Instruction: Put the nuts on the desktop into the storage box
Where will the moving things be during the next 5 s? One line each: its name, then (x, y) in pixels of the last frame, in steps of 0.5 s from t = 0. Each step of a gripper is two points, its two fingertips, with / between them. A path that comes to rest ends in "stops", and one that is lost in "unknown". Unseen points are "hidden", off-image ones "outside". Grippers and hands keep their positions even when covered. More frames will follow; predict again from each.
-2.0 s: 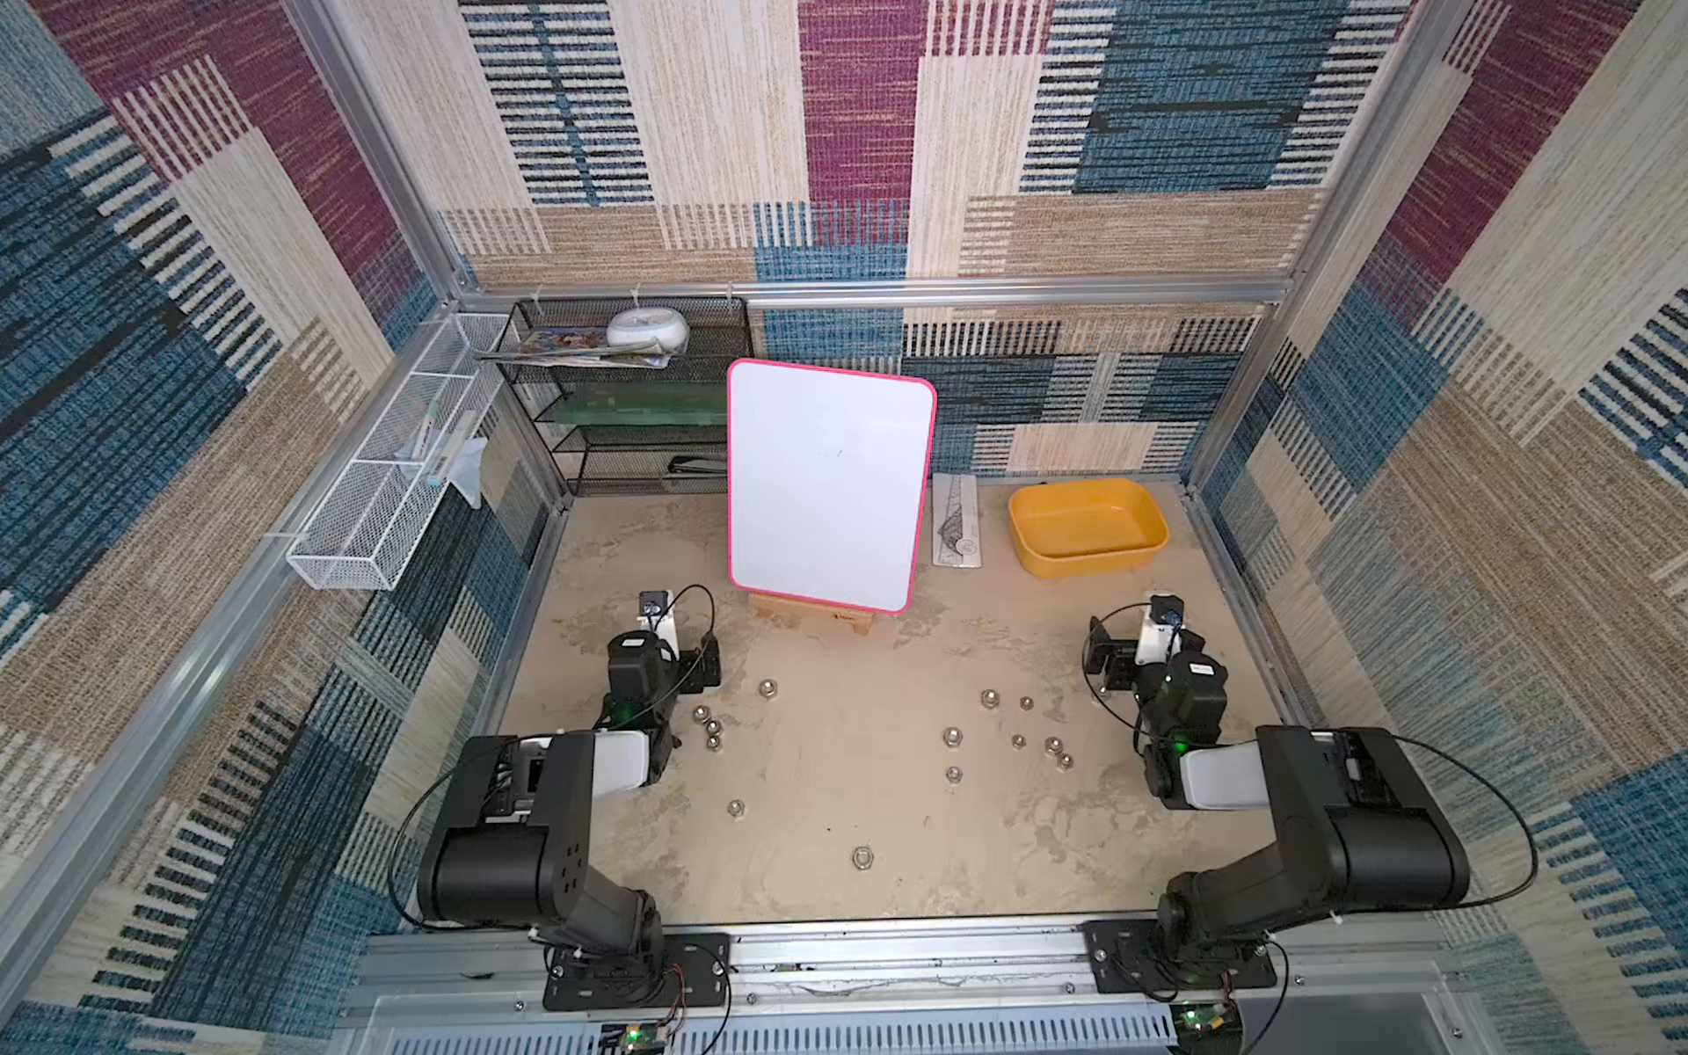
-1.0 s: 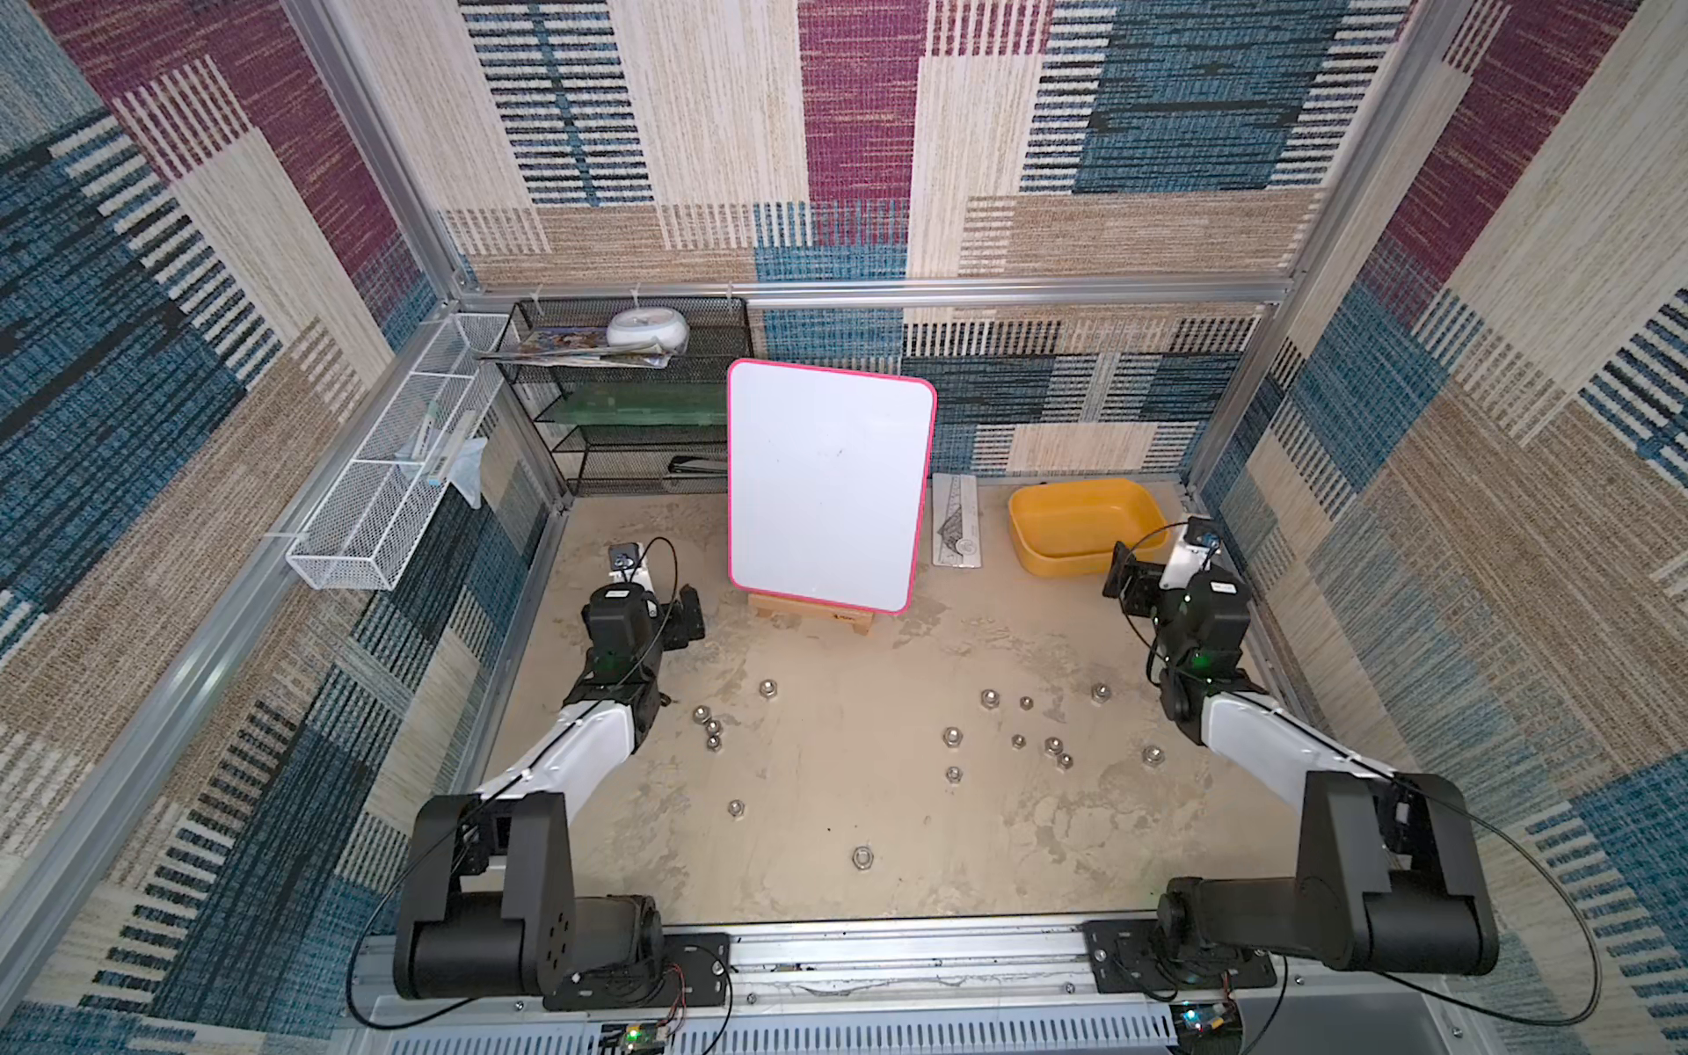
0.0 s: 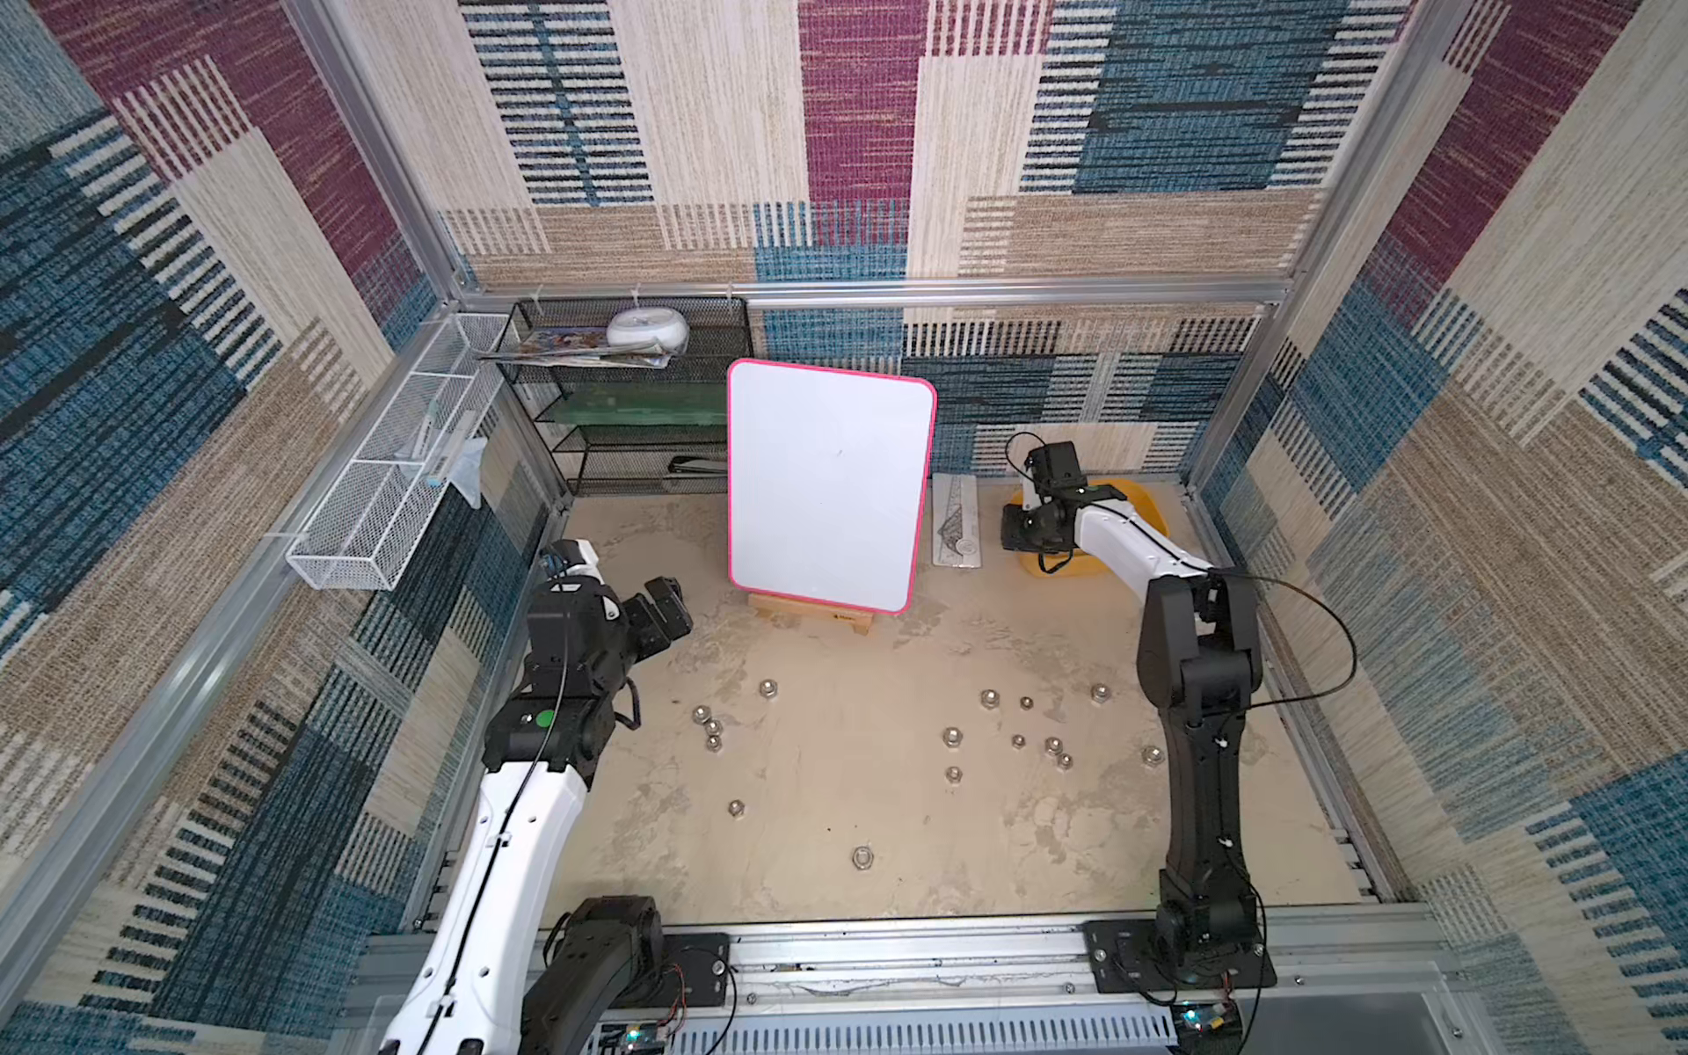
yellow storage box: (1092, 525) (1056, 566) (1021, 608) (999, 633) stops
robot's left gripper: (609, 615)/(676, 583) (622, 611)/(688, 580) (632, 616)/(699, 588) (642, 626)/(710, 600) (683, 648)/(751, 628) (732, 669)/(801, 656) (787, 703)/(854, 697) (806, 708)/(870, 707) (825, 721)/(882, 719) (830, 721)/(886, 718) (827, 708)/(883, 705)
robot's right gripper: (1002, 535)/(1024, 537) (995, 561)/(1000, 562) (929, 628)/(935, 629) (894, 642)/(926, 649) (957, 623)/(1004, 631) (1095, 670)/(1134, 689) (1093, 686)/(1124, 700) (1086, 685)/(1115, 695) (1085, 687)/(1112, 694) (1090, 692)/(1107, 697) (1101, 648)/(1119, 653)

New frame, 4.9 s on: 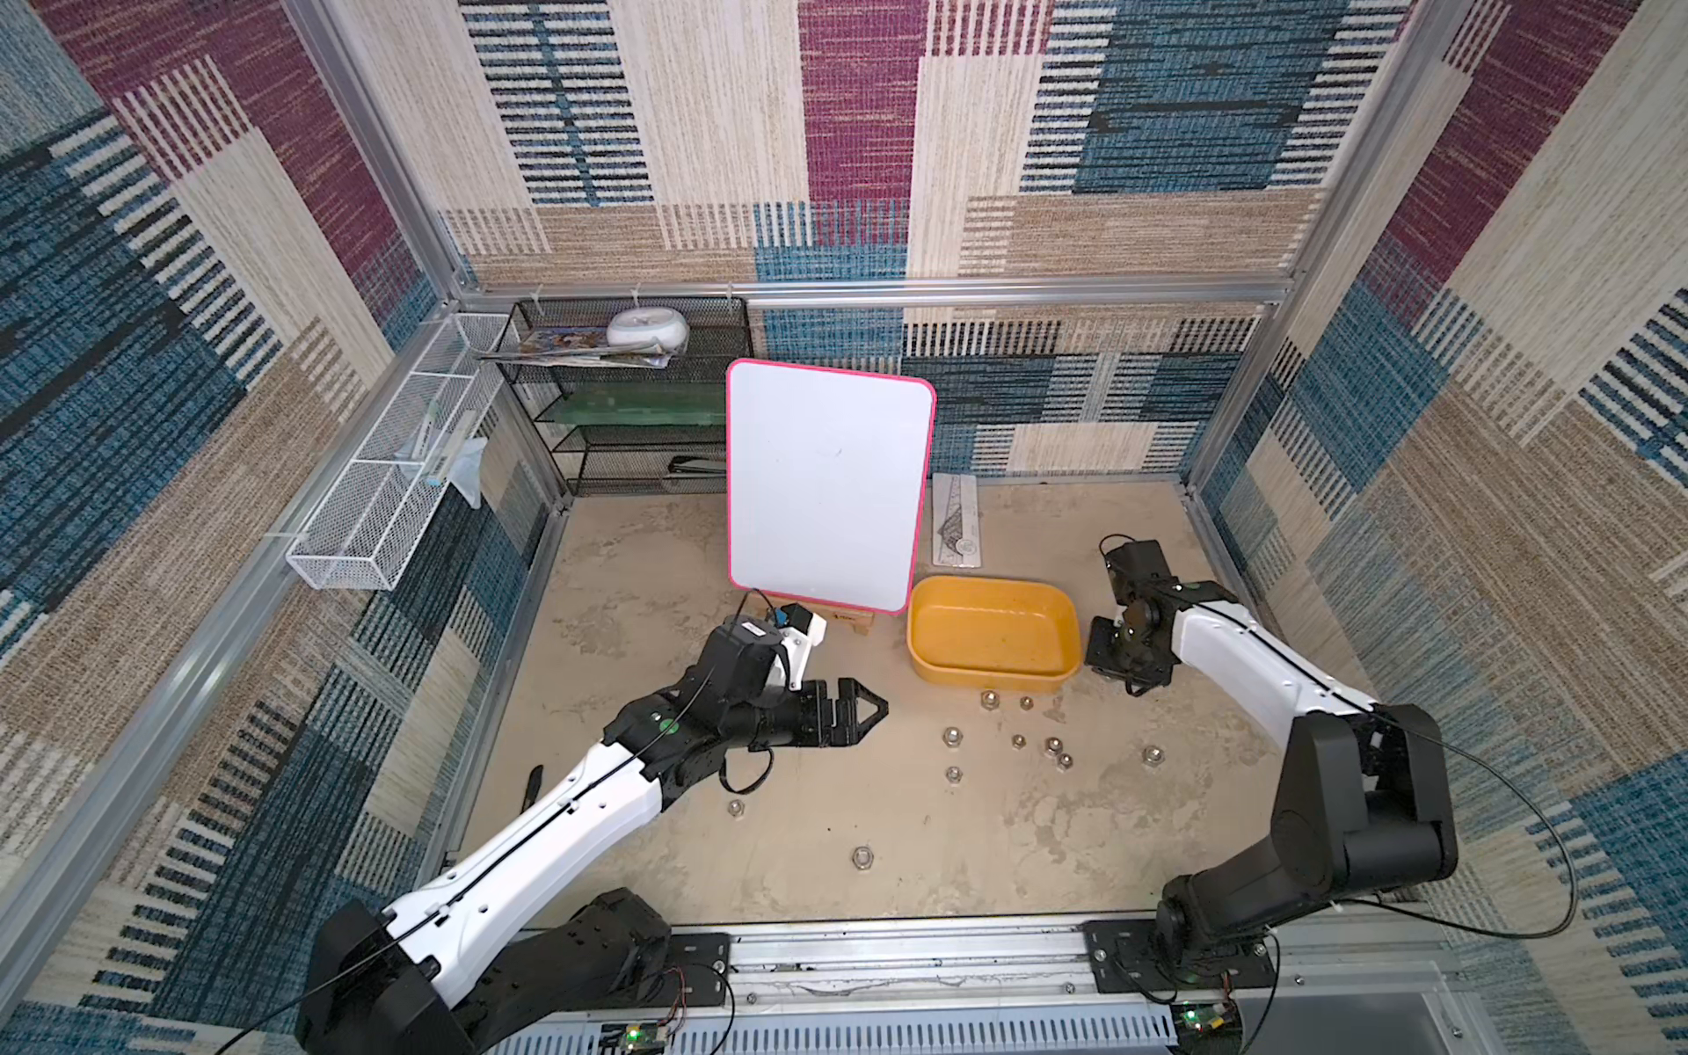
robot's right gripper: (1101, 666)/(1119, 670) (1039, 615)/(1056, 618) (1008, 627)/(1030, 630) (1012, 599)/(1046, 605) (1084, 670)/(1124, 683) (1131, 726)/(1169, 748) (1141, 744)/(1173, 768) (1143, 749)/(1165, 766) (1149, 725)/(1166, 737) (1094, 632)/(1112, 639) (1015, 607)/(1032, 610)

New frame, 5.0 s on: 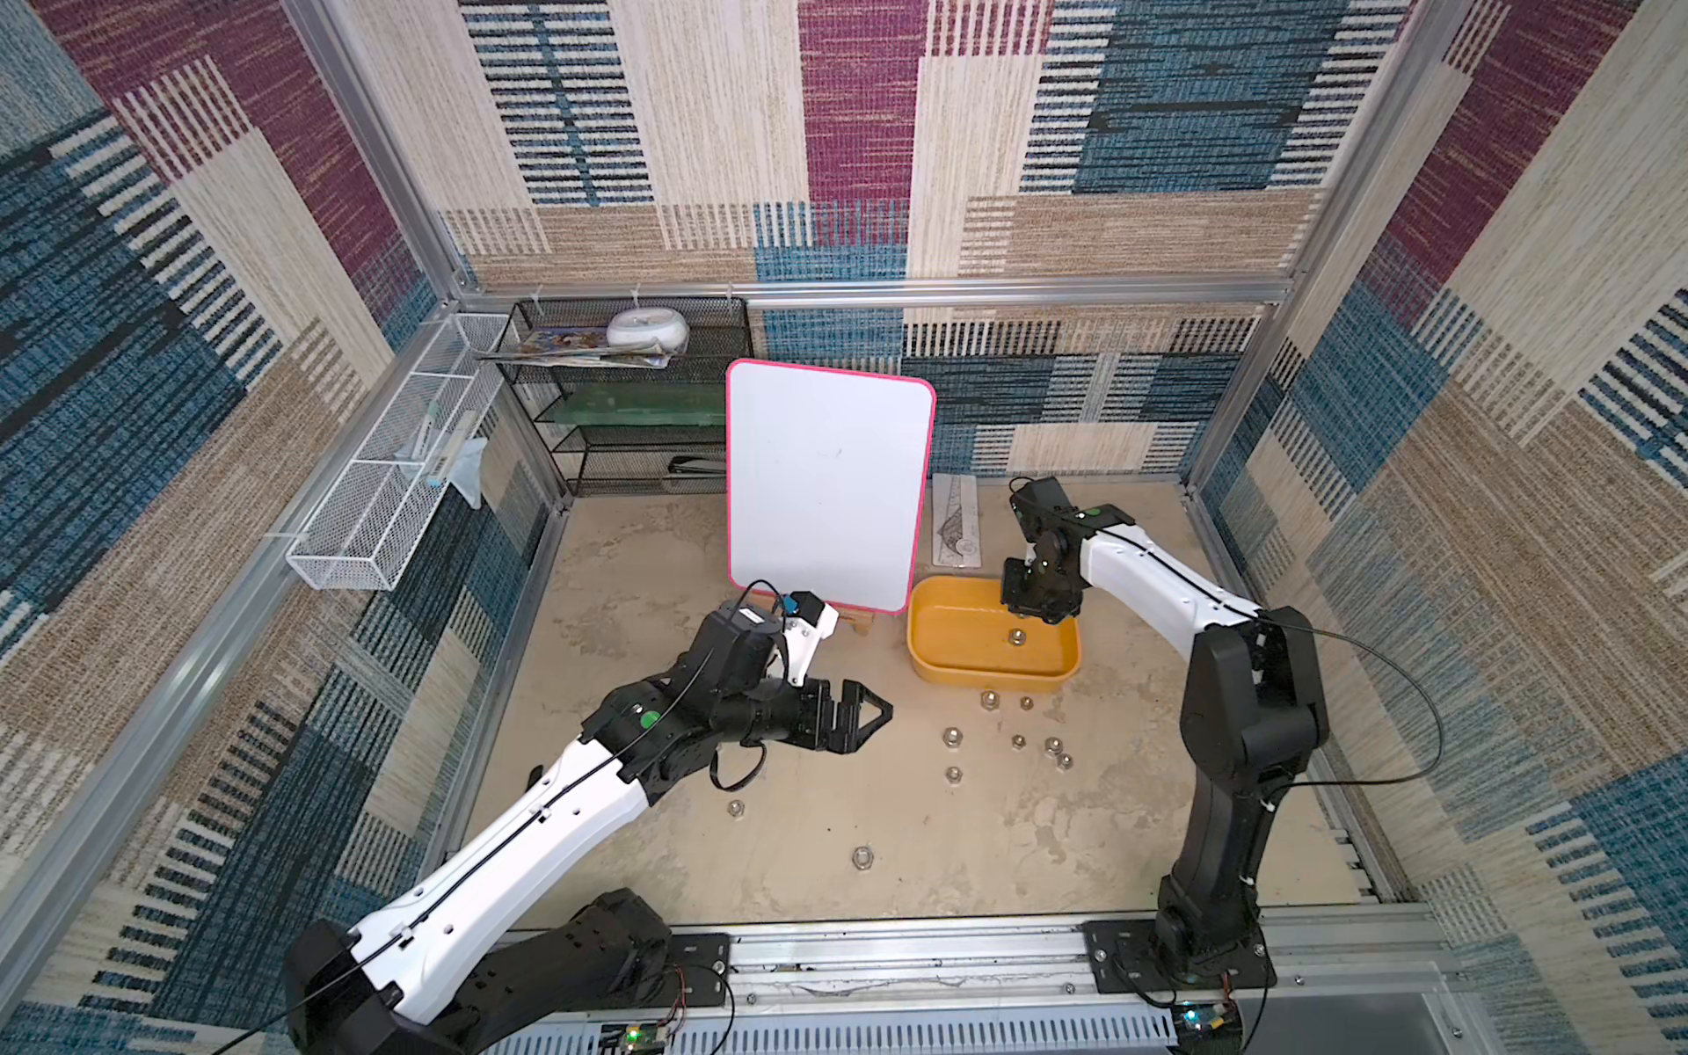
large metal nut: (1052, 744) (1052, 744) (1052, 744) (1052, 744) (1052, 744) hidden hidden hidden hidden hidden (1039, 622)
robot's left gripper: (831, 702)/(891, 712) (820, 703)/(881, 713) (816, 705)/(877, 714) (832, 701)/(892, 711) (843, 696)/(901, 707) (840, 696)/(899, 707) (837, 699)/(896, 709) (837, 698)/(897, 708) (832, 690)/(893, 701) (811, 691)/(875, 703) (803, 682)/(869, 692)
robot's right gripper: (1015, 607)/(1032, 610) (986, 617)/(1002, 619) (986, 598)/(1018, 601) (1037, 659)/(1071, 665) (1048, 737)/(1079, 742) (1040, 743)/(1067, 746) (1038, 741)/(1062, 743) (1046, 733)/(1062, 735) (1034, 640)/(1051, 641) (1038, 615)/(1055, 616) (1033, 622)/(1052, 623)

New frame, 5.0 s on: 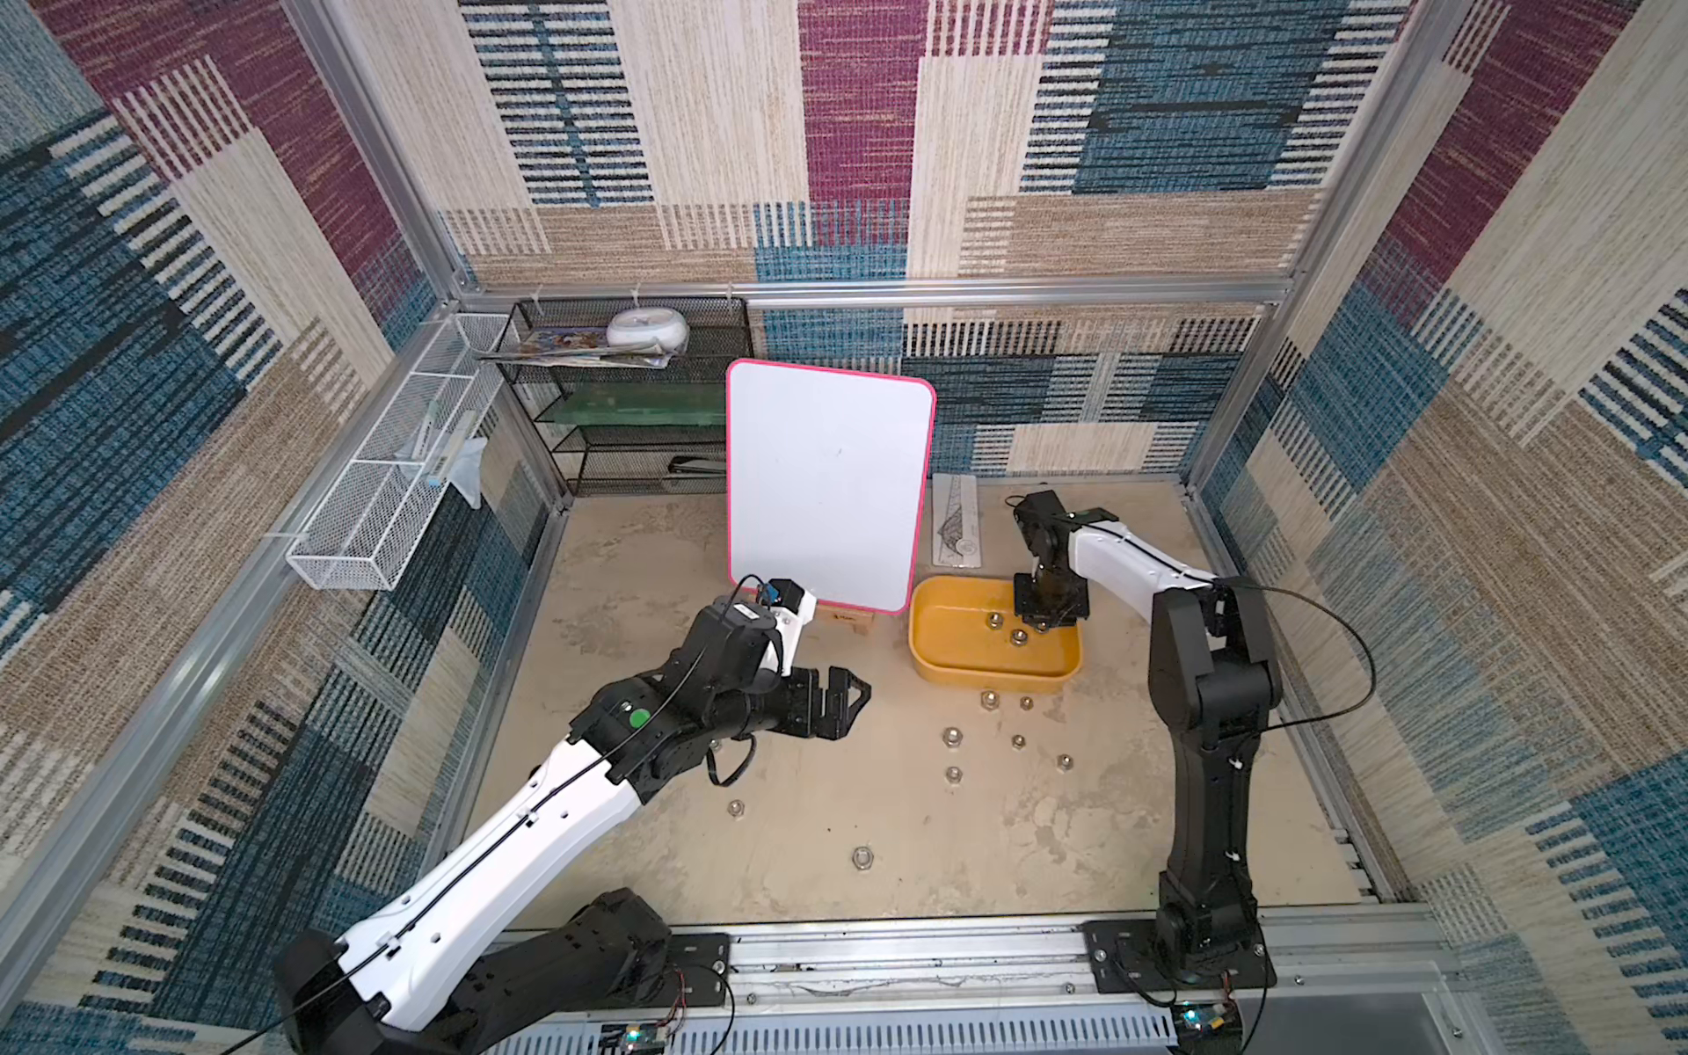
robot's right gripper: (1033, 622)/(1052, 623) (1036, 601)/(1063, 603) (1054, 681)/(1084, 685) (1057, 743)/(1086, 749) (1052, 753)/(1079, 758) (1049, 753)/(1074, 758) (1055, 760)/(1081, 766) (1050, 758)/(1072, 763) (1055, 766)/(1070, 770) (1050, 717)/(1066, 721) (1022, 654)/(1038, 655)

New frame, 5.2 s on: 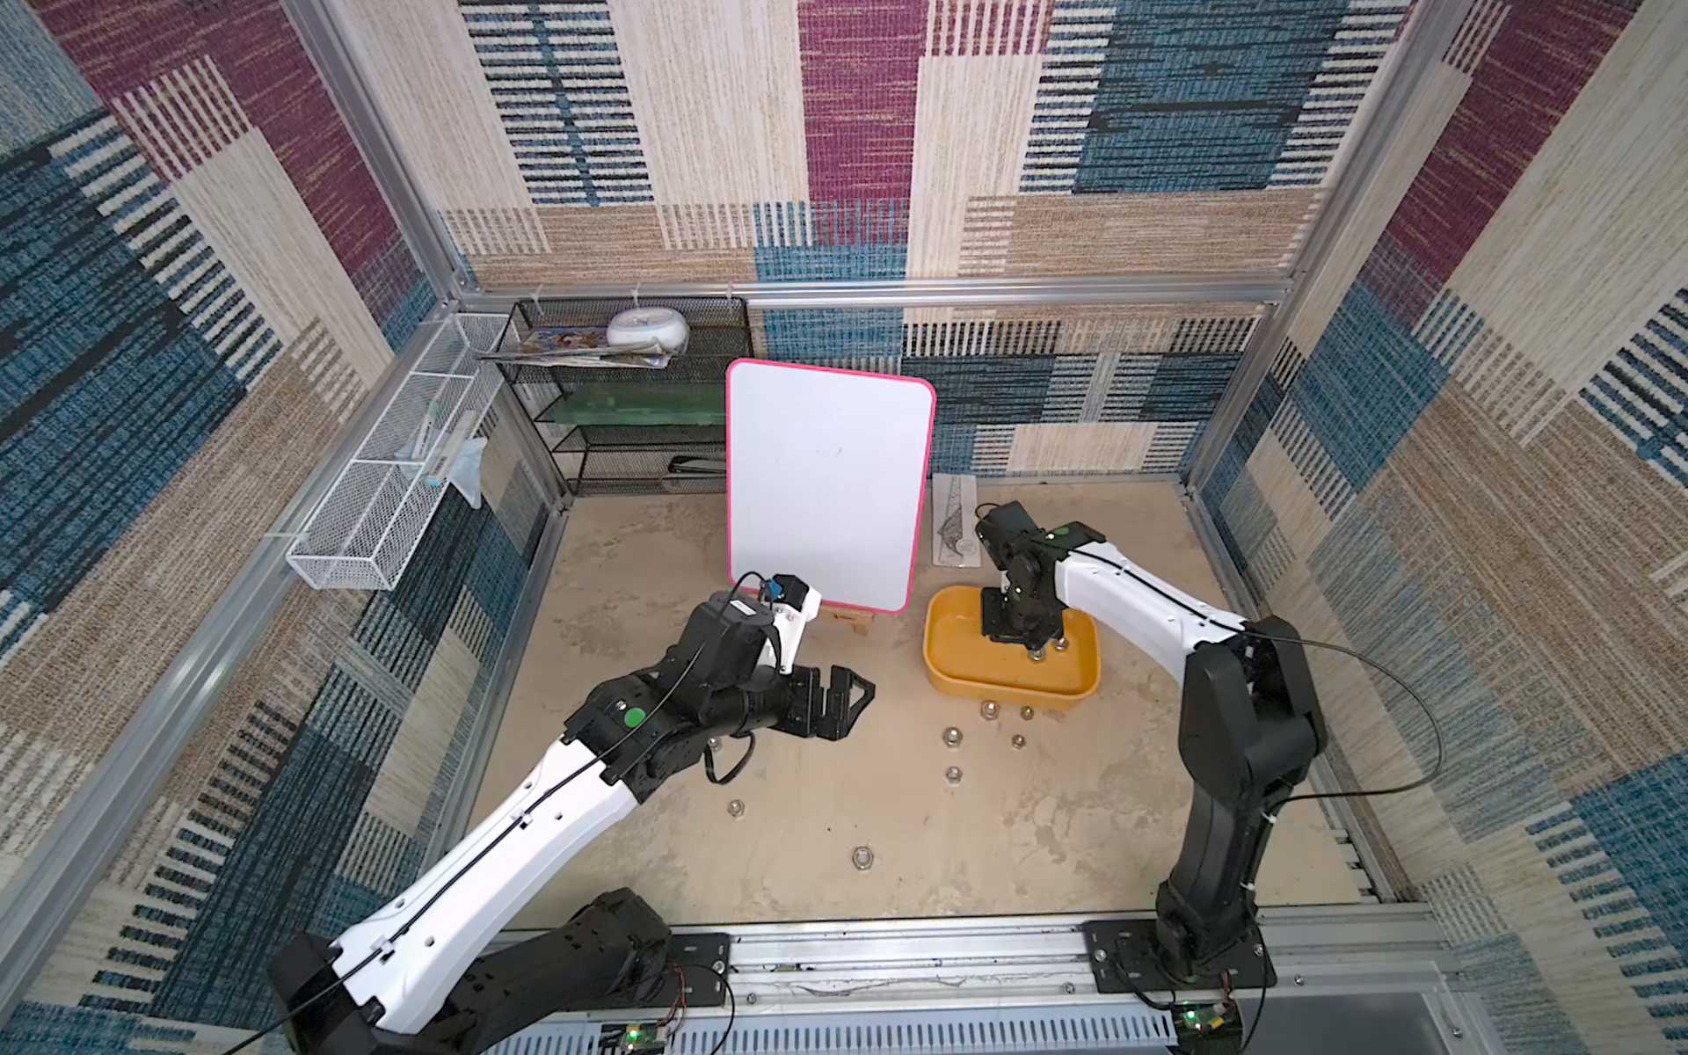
small metal nut: (955, 773) (955, 773) (955, 773) (955, 773) (955, 773) hidden hidden hidden hidden hidden (1005, 654)
robot's left gripper: (808, 678)/(873, 692) (801, 681)/(868, 695) (804, 682)/(870, 695) (812, 681)/(878, 694) (799, 699)/(864, 711) (791, 718)/(856, 729) (791, 721)/(855, 732) (791, 721)/(856, 732) (799, 718)/(863, 728) (806, 708)/(869, 719) (808, 703)/(872, 714)
robot's right gripper: (1000, 637)/(1015, 638) (980, 636)/(996, 636) (986, 621)/(1012, 621) (1002, 691)/(1029, 692) (958, 748)/(984, 747) (945, 780)/(971, 778) (944, 783)/(968, 781) (942, 773)/(958, 772) (964, 707)/(980, 708) (1005, 653)/(1020, 654) (995, 655)/(1018, 655)

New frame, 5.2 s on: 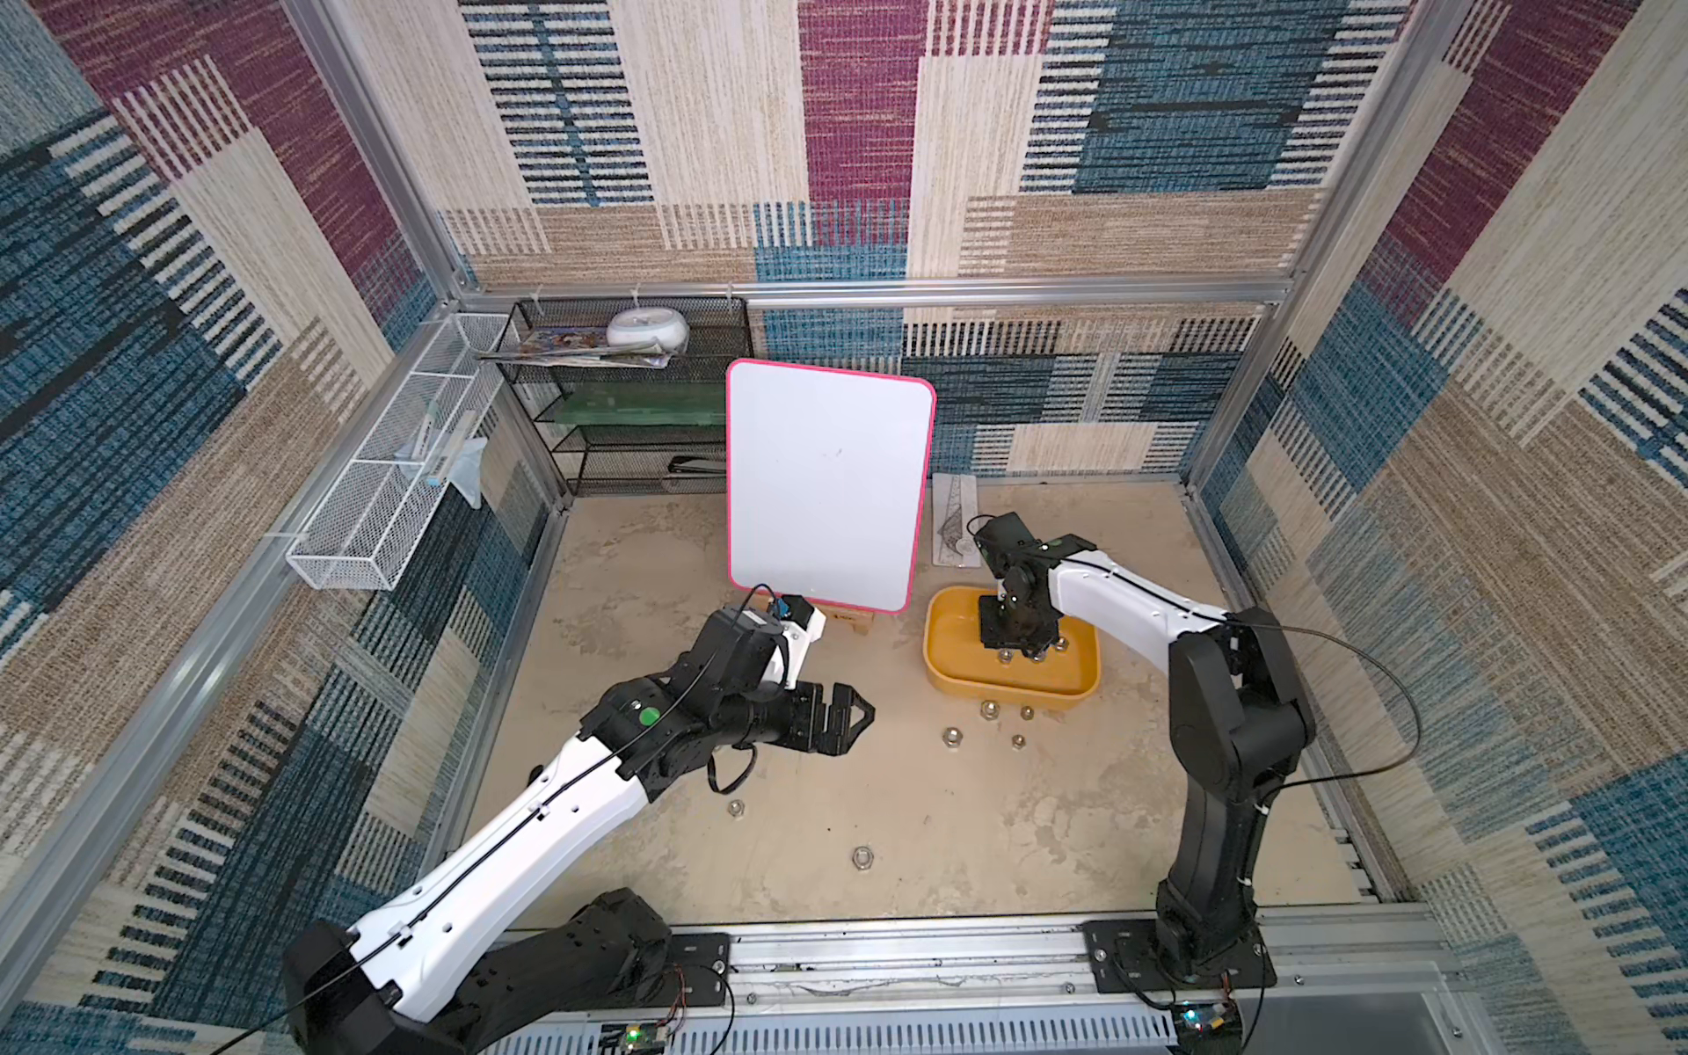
yellow storage box: (1010, 644) (1010, 644) (1010, 639) (1008, 617) stops
large metal nut: (1037, 651) hidden hidden hidden hidden (1034, 615) (1034, 615) (1034, 615) hidden hidden (1034, 615)
large metal nut: (1060, 644) hidden hidden hidden hidden (1055, 607) (1055, 607) (1055, 607) hidden hidden (1055, 607)
small metal nut: hidden (986, 633) (986, 627) (986, 606) stops
small metal nut: (1005, 654) hidden hidden hidden hidden hidden hidden hidden hidden hidden (1002, 617)
robot's right gripper: (993, 641)/(1019, 642) (1013, 692)/(1038, 693) (1002, 707)/(1027, 708) (995, 671)/(1019, 672) (1003, 673)/(1027, 674) (1013, 734)/(1038, 736) (1008, 744)/(1030, 746) (1013, 742)/(1025, 743) (1014, 671)/(1027, 672) (987, 597)/(999, 597) (960, 592)/(974, 592)

